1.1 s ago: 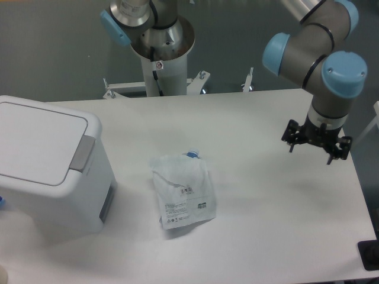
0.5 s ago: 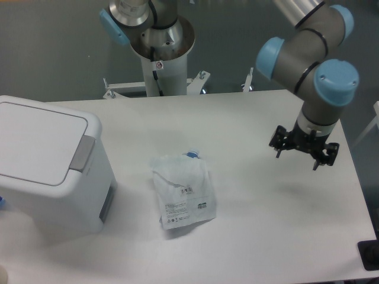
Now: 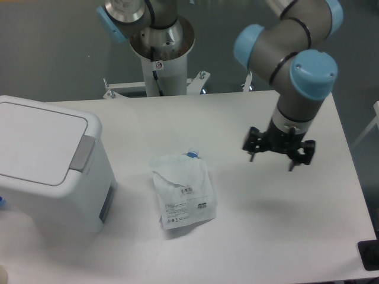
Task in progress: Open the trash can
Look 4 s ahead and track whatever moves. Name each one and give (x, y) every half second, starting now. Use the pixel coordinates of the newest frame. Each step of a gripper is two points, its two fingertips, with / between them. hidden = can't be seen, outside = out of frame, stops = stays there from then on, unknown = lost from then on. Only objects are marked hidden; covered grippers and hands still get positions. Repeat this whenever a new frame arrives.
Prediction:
gripper: (290, 167)/(253, 158) (234, 163)/(197, 150) (181, 164)/(141, 153) (134, 171)/(90, 159) (124, 169)/(81, 157) (126, 170)/(83, 158) (130, 170)/(87, 158) (164, 175)/(118, 165) (241, 169)/(199, 161)

